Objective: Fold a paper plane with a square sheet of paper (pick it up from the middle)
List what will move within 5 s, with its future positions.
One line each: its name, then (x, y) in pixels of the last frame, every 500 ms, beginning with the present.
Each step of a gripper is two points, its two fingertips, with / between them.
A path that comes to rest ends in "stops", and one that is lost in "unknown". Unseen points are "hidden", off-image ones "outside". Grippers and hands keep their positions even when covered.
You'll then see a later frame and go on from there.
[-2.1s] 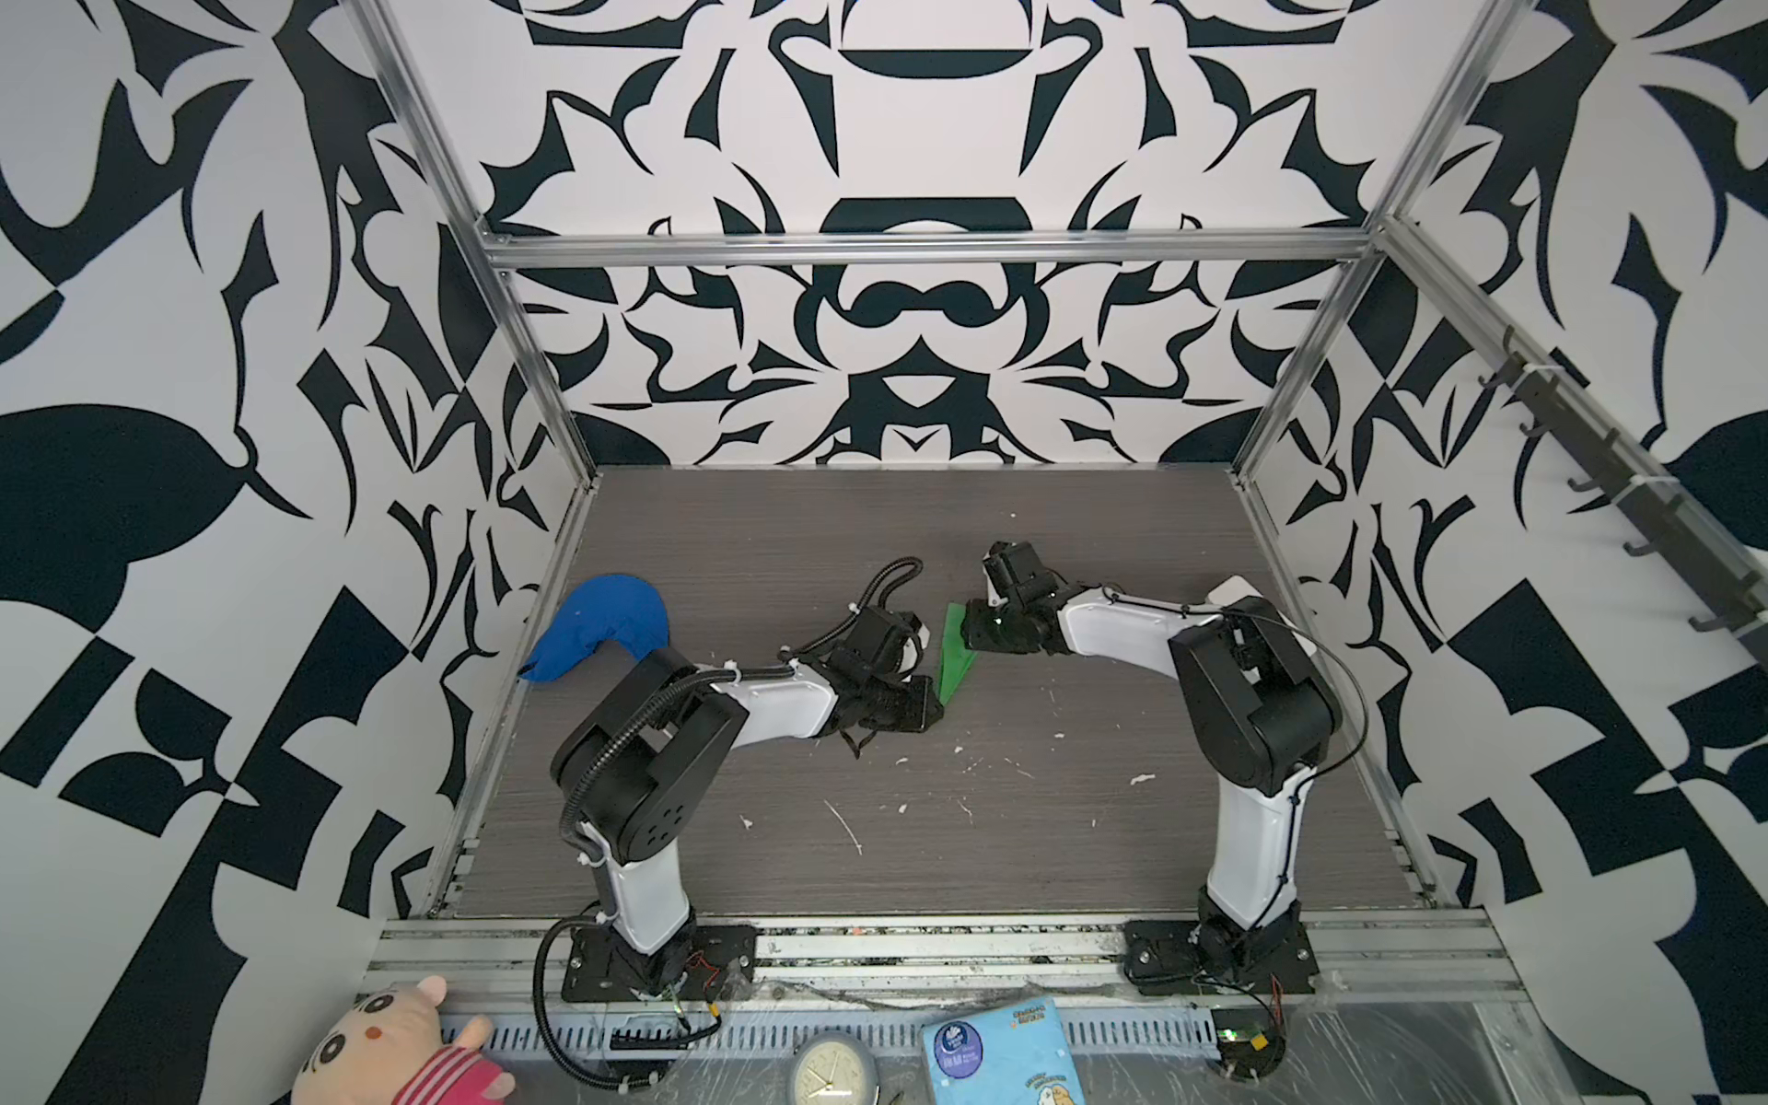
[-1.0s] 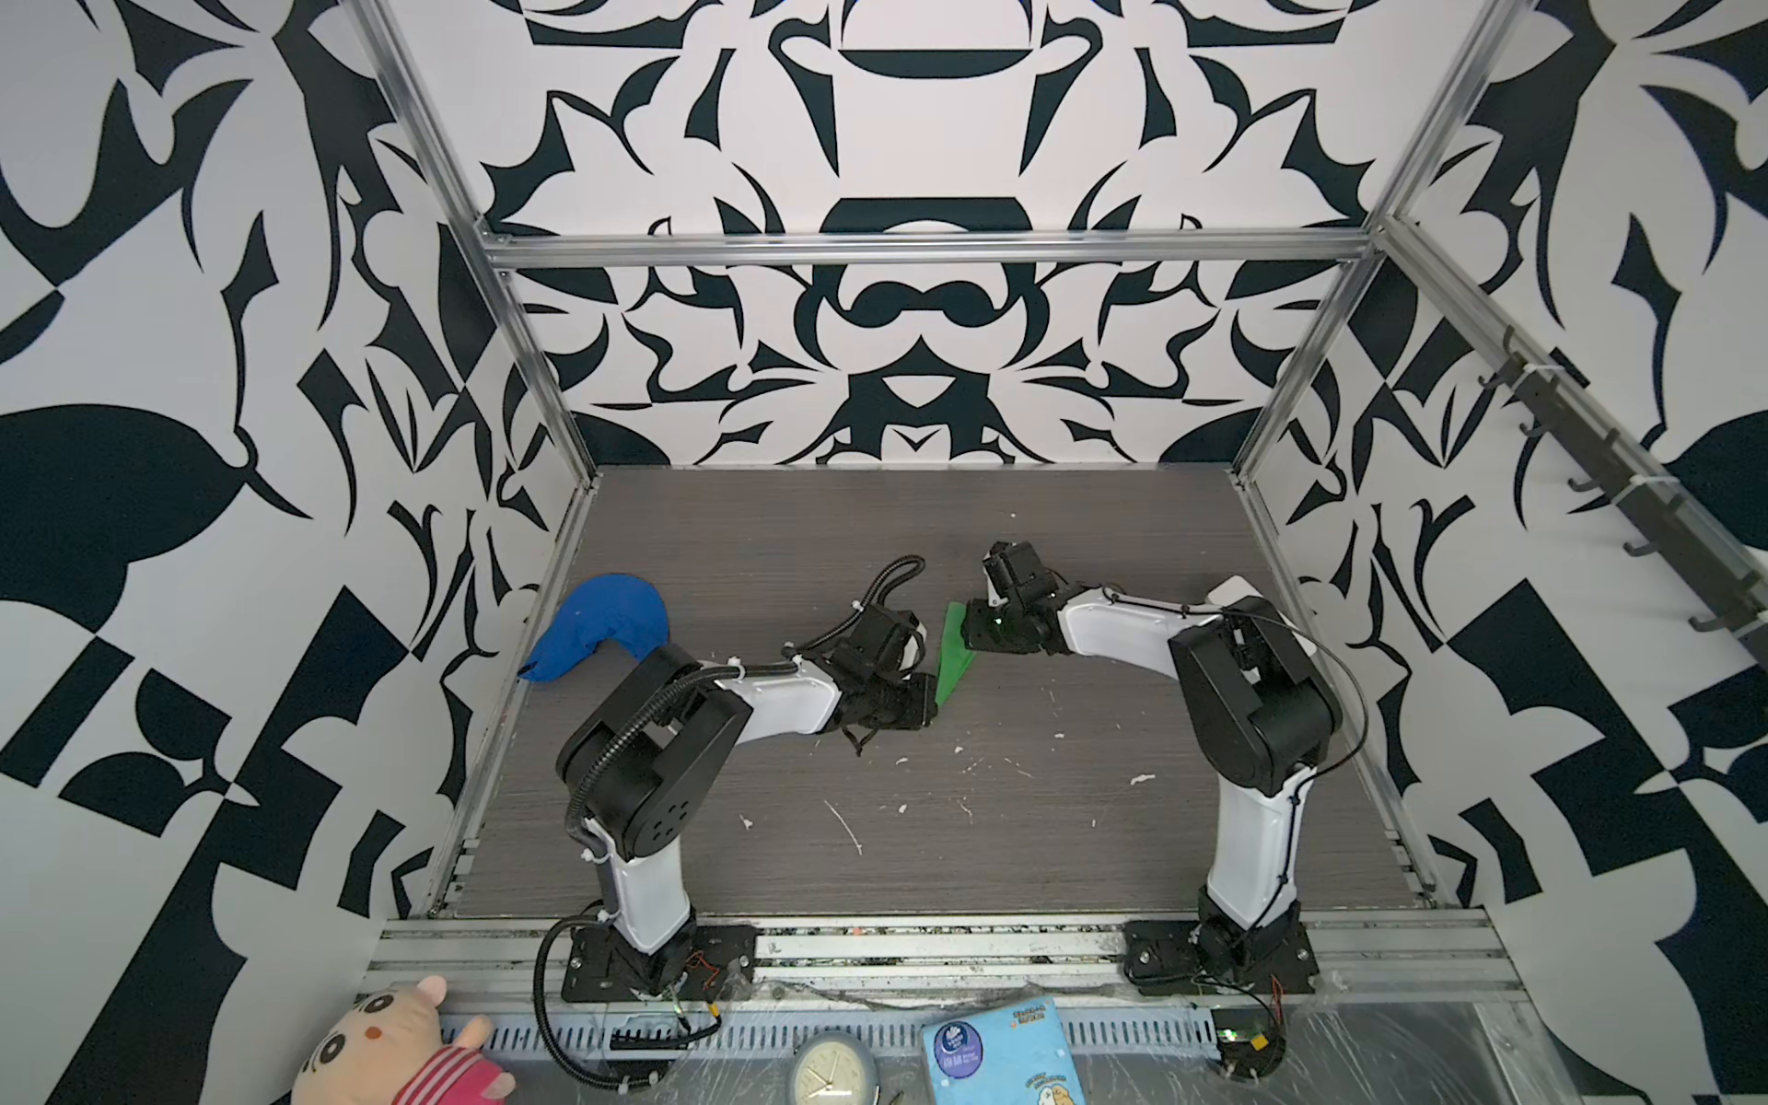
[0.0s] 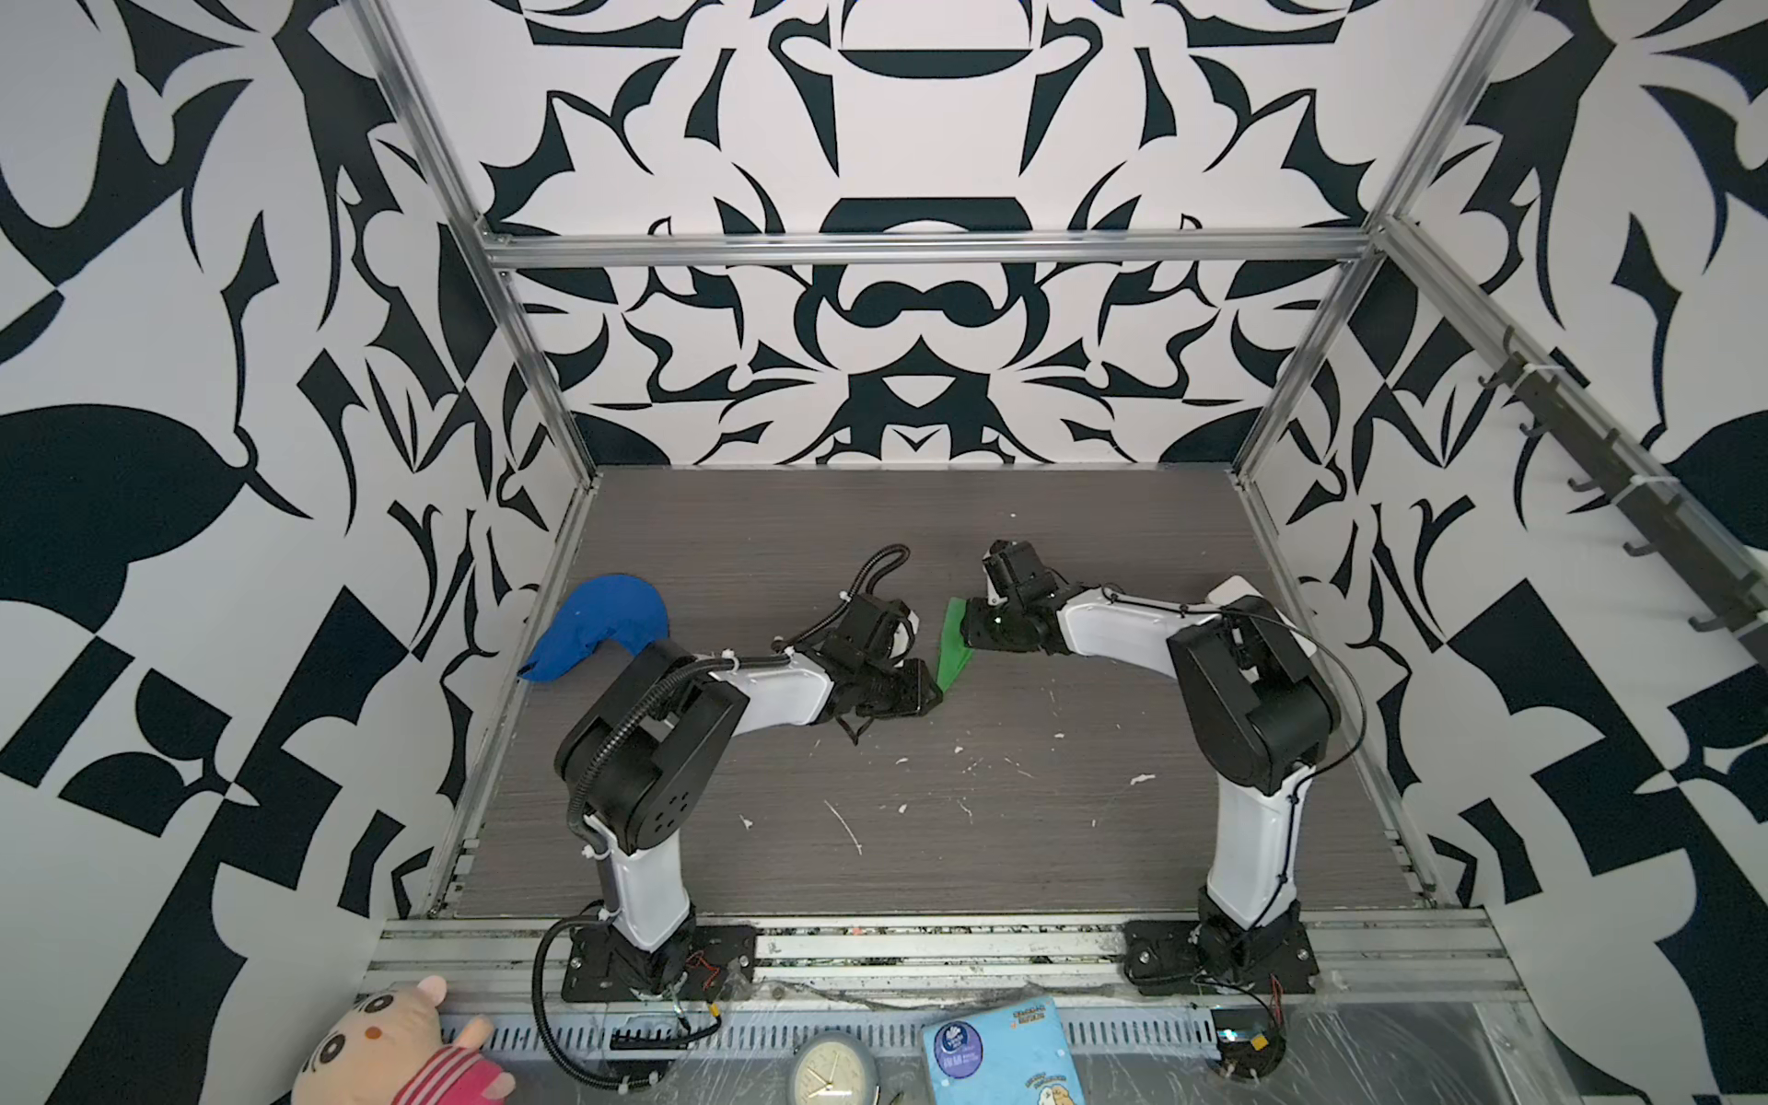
robot's right gripper: (965, 633)/(991, 635) (966, 633)/(991, 635) (966, 632)/(991, 635) (962, 636)/(994, 638) (958, 651)/(989, 648) (952, 648)/(983, 644) (947, 643)/(979, 638) (941, 646)/(972, 641) (941, 665)/(969, 658) stops

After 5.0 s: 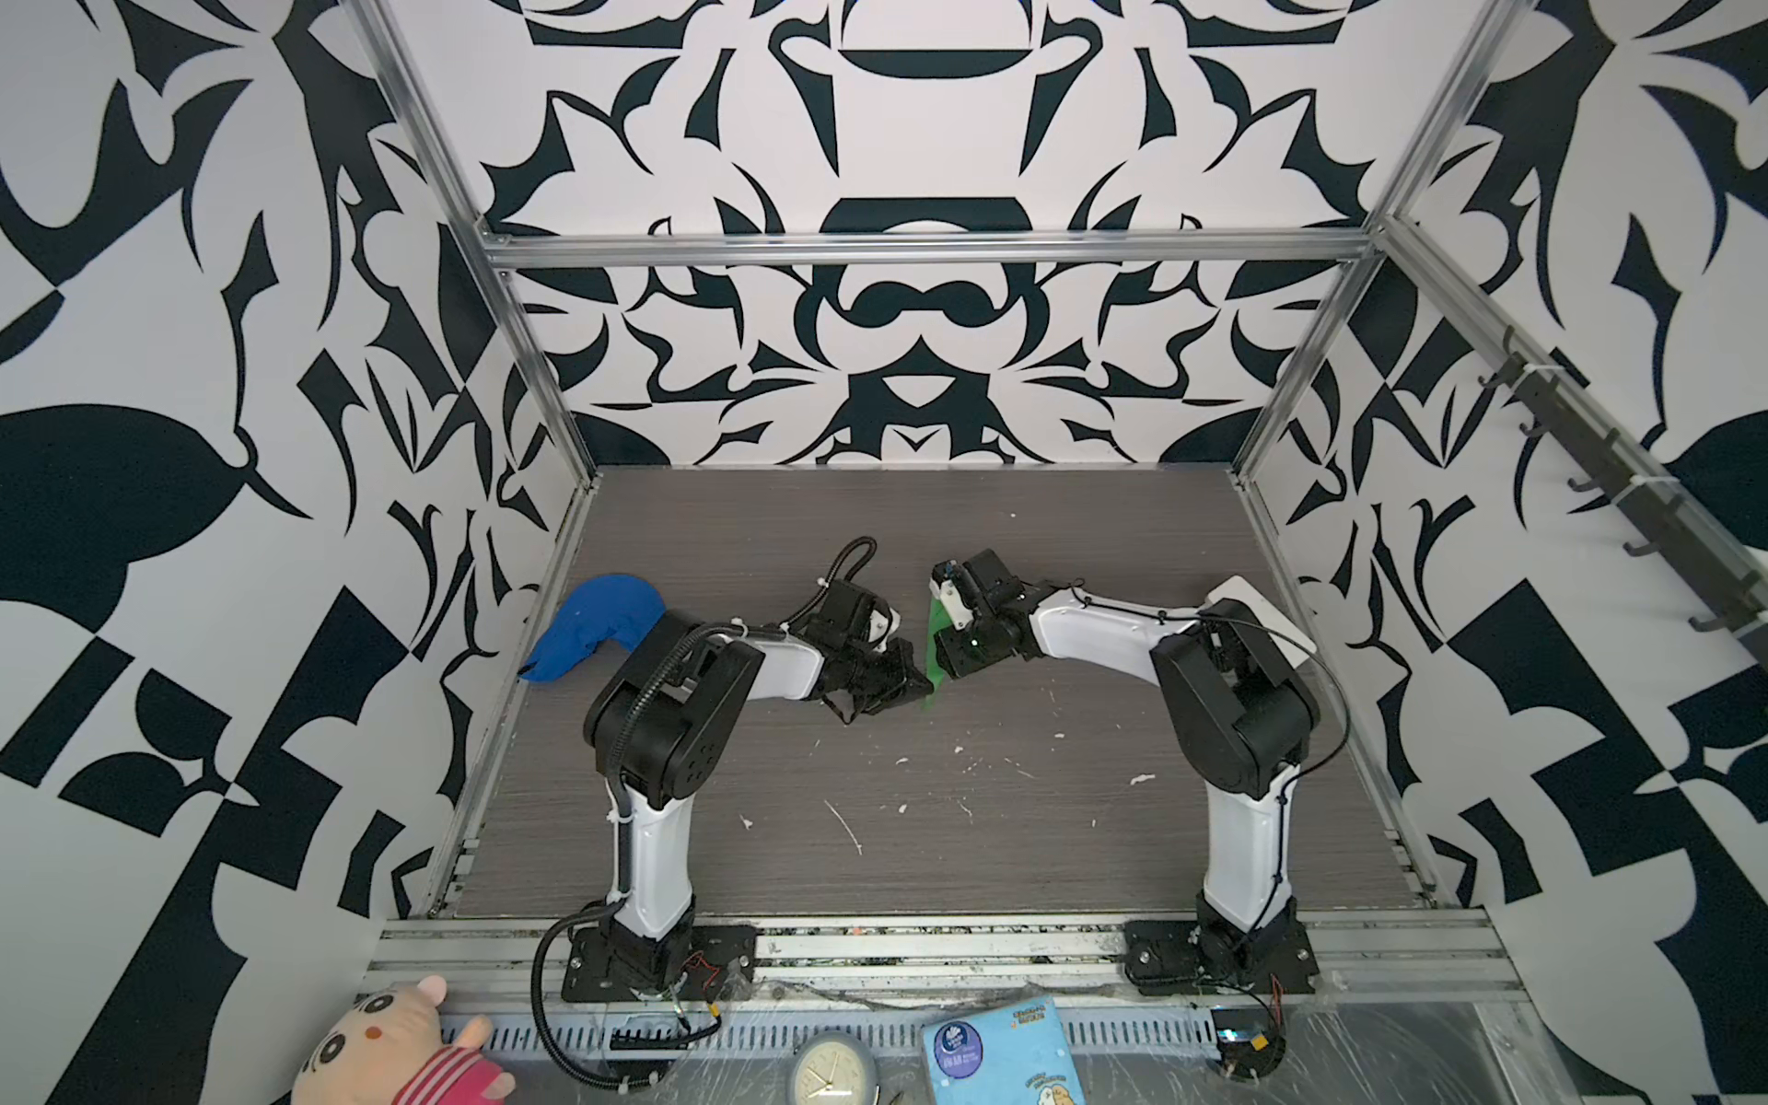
robot's left gripper: (930, 690)/(930, 690) (921, 691)/(933, 684) (927, 664)/(929, 663) (931, 684)/(932, 684) (929, 704)/(930, 704) (924, 703)/(924, 703) (933, 681)/(933, 681) (930, 669)/(930, 669) (932, 654)/(932, 654) (929, 663)/(929, 663) (922, 678)/(922, 677)

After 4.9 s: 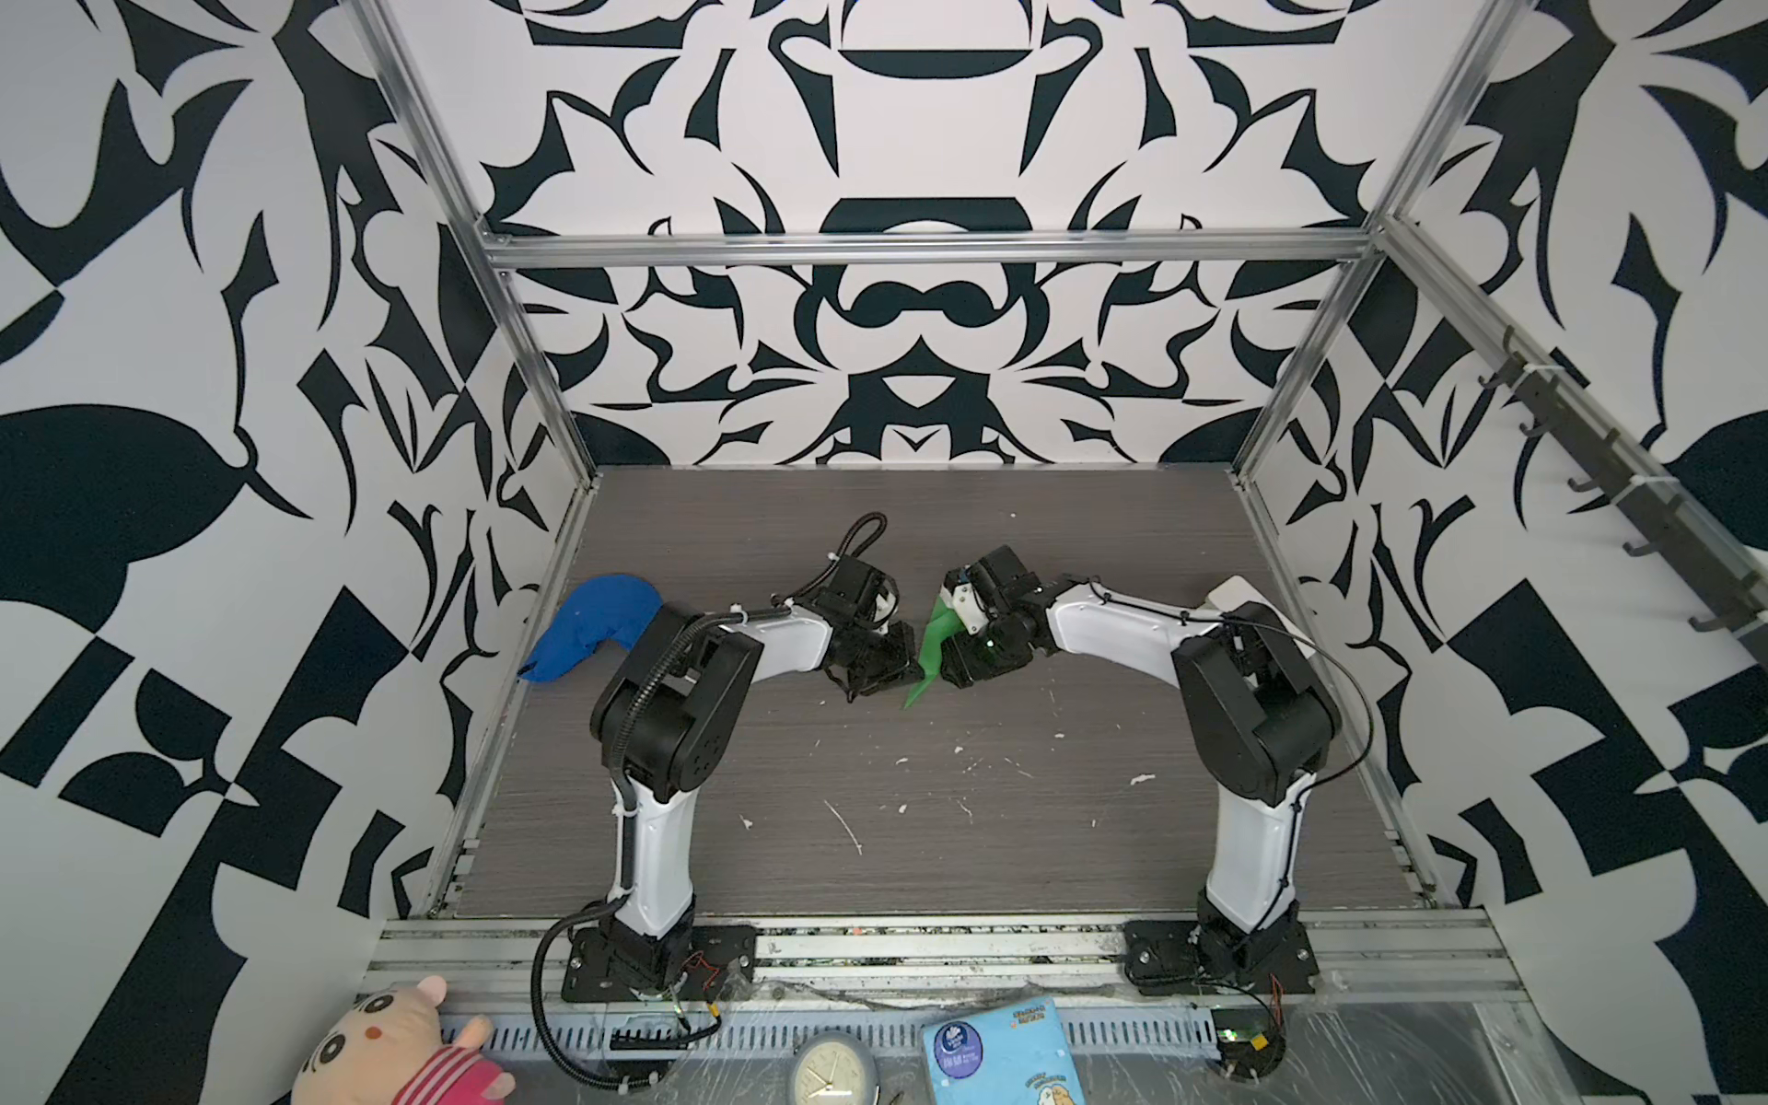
robot's right gripper: (944, 674)/(976, 663) (940, 647)/(969, 638) (950, 648)/(973, 640) (966, 640)/(986, 632) (997, 622)/(1014, 618) (930, 664)/(930, 664) (934, 661)/(934, 661) (932, 665)/(932, 665) (941, 666)/(941, 666) (988, 622)/(988, 622) (940, 640)/(940, 640)

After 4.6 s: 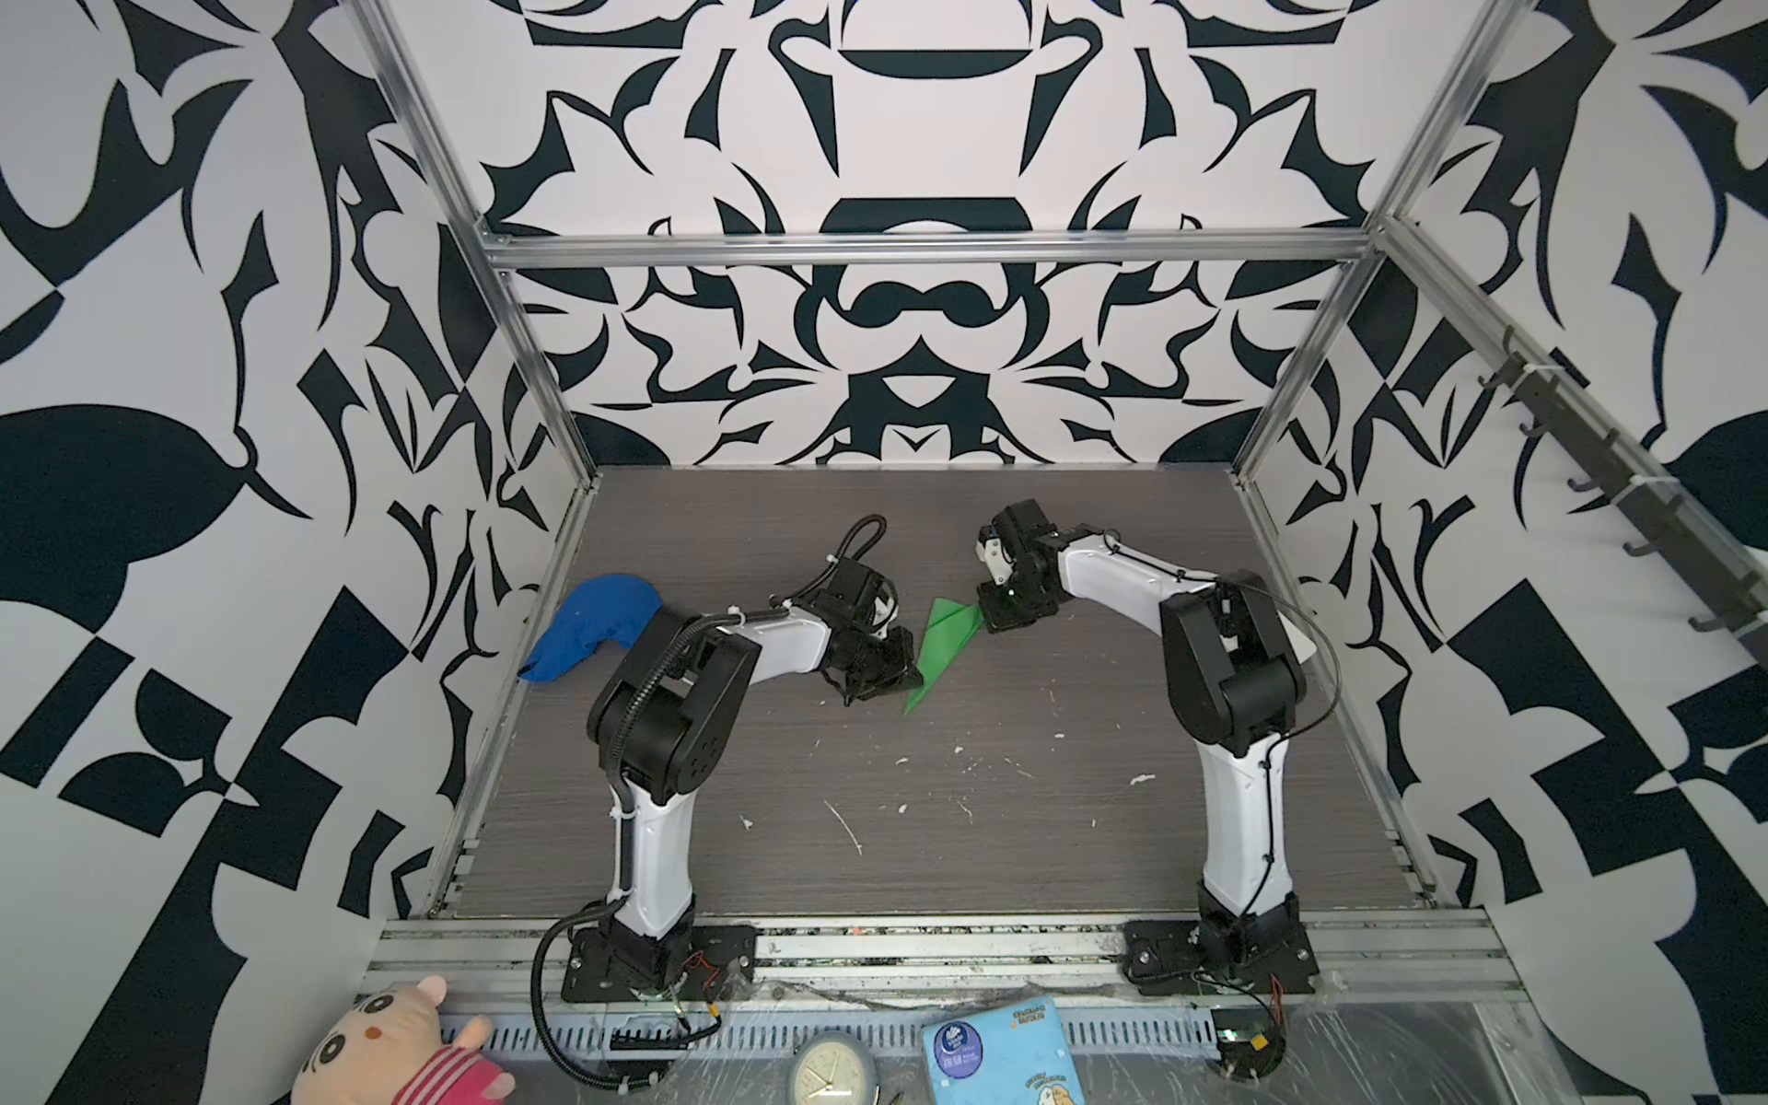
robot's right gripper: (991, 621)/(991, 621) (932, 654)/(932, 654) (945, 652)/(945, 652) (974, 625)/(974, 625) (960, 617)/(960, 617) (960, 636)/(960, 636) (995, 603)/(995, 603) (970, 617)/(970, 617) (934, 670)/(934, 670) stops

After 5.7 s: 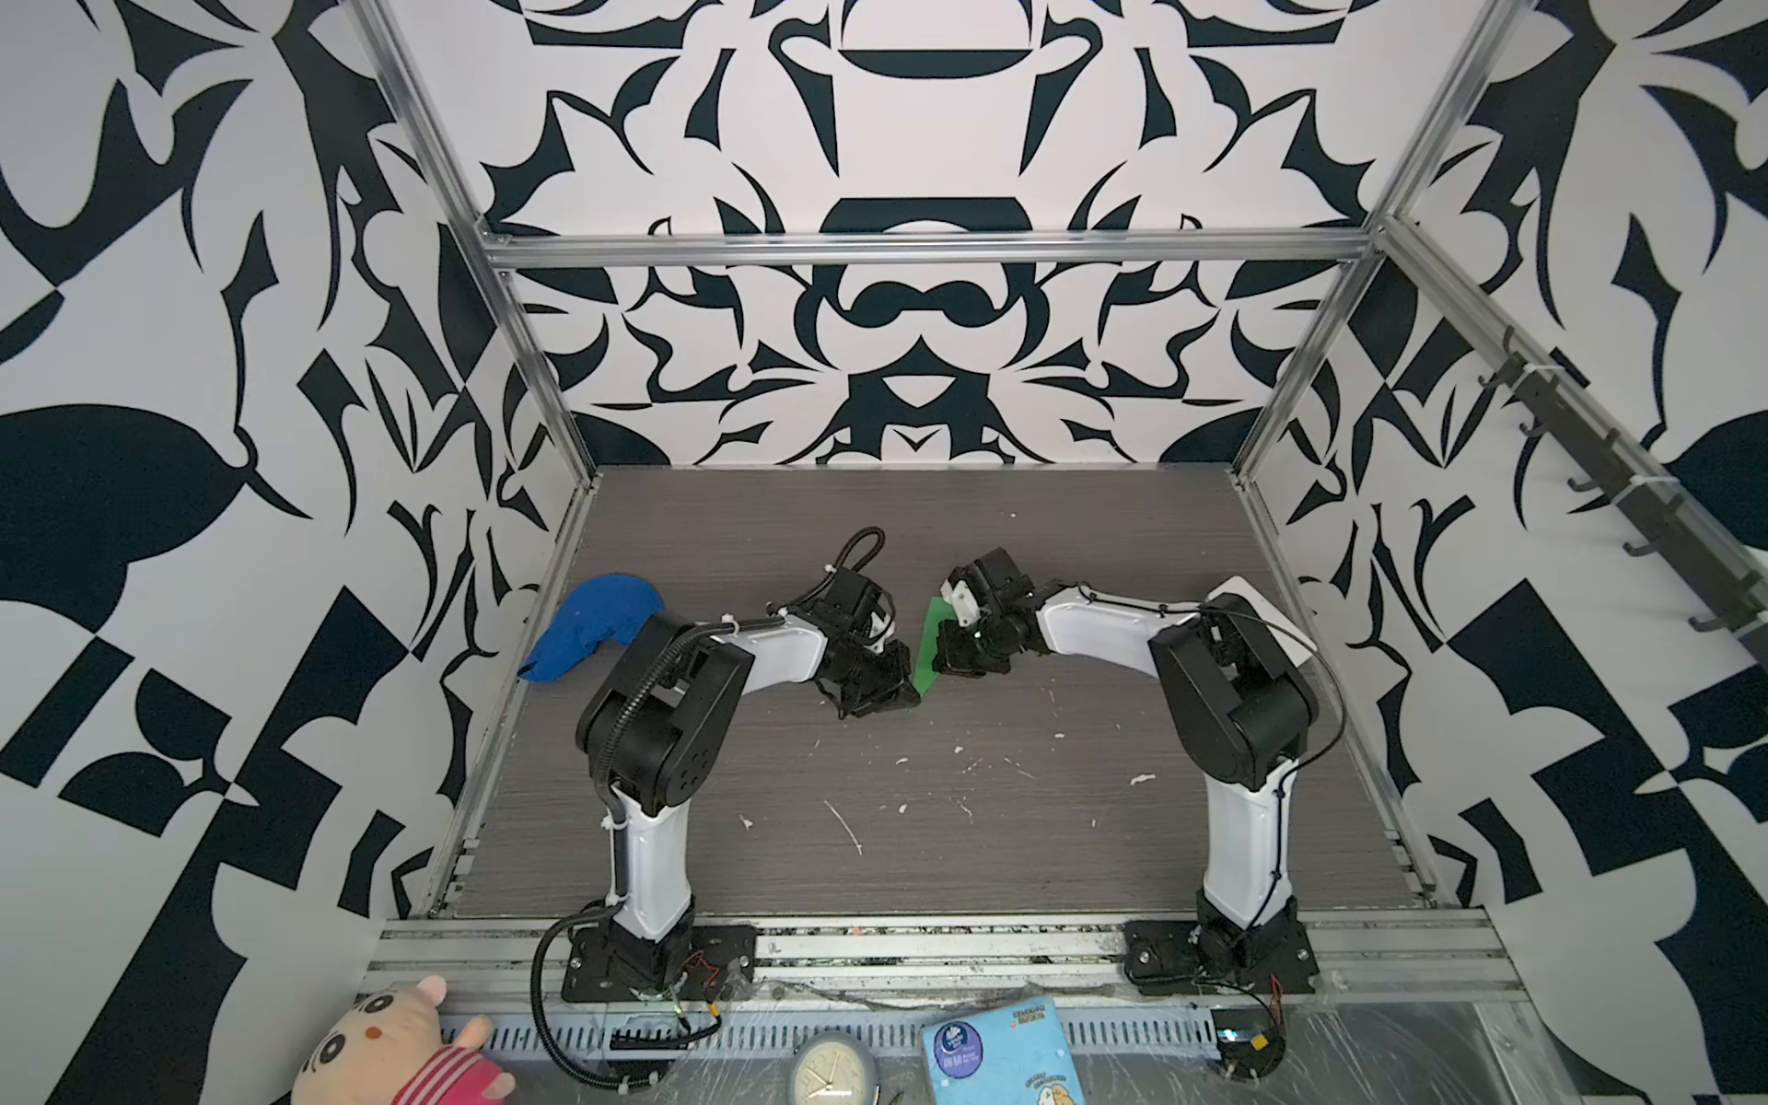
robot's left gripper: (917, 701)/(917, 701) (913, 706)/(913, 706) (902, 721)/(902, 721) (927, 666)/(927, 666) (928, 682)/(928, 682) (922, 696)/(922, 696) (883, 689)/(903, 682) (795, 645)/(857, 625) (738, 659)/(798, 629) (719, 667)/(779, 632) (721, 668)/(780, 633)
robot's right gripper: (938, 667)/(938, 667) (939, 666)/(939, 666) (940, 665)/(940, 665) (940, 665)/(940, 665) (940, 665)/(940, 665) (940, 665)/(940, 665) (939, 661)/(941, 661) (934, 608)/(968, 609) (904, 636)/(938, 627) (912, 630)/(939, 619) (933, 623)/(937, 621)

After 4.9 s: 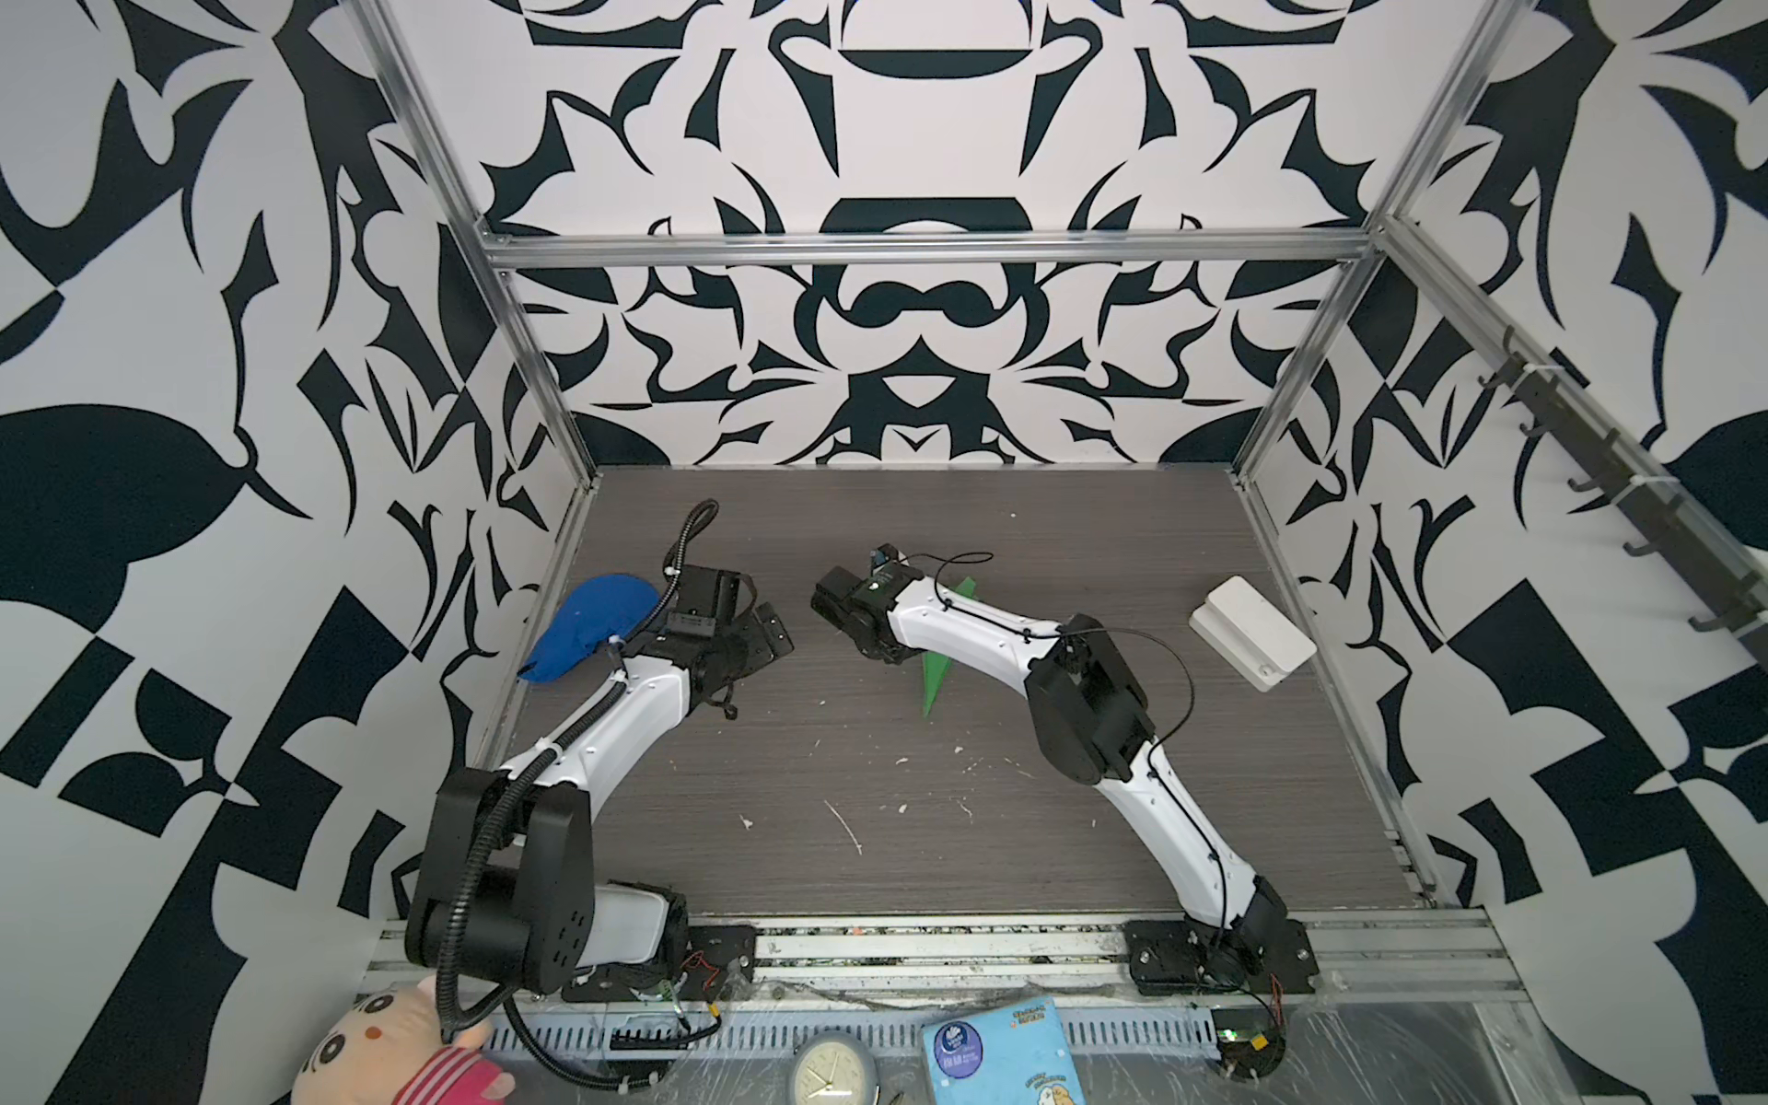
green folded paper: (945, 641) (928, 652) (874, 643) (869, 659) (875, 668) stops
robot's left gripper: (720, 667)/(779, 632) (734, 669)/(791, 632) (771, 658)/(812, 614) (819, 647)/(853, 611) (856, 645)/(891, 616) (854, 653)/(885, 628) (841, 673)/(875, 647) (852, 682)/(883, 659) stops
robot's right gripper: (927, 625)/(938, 620) (931, 617)/(931, 617) (867, 609)/(867, 609) (889, 646)/(889, 646) (893, 649)/(893, 649) (885, 638)/(885, 638) (885, 638)/(885, 638) (899, 648)/(907, 651) (898, 657)/(909, 660) stops

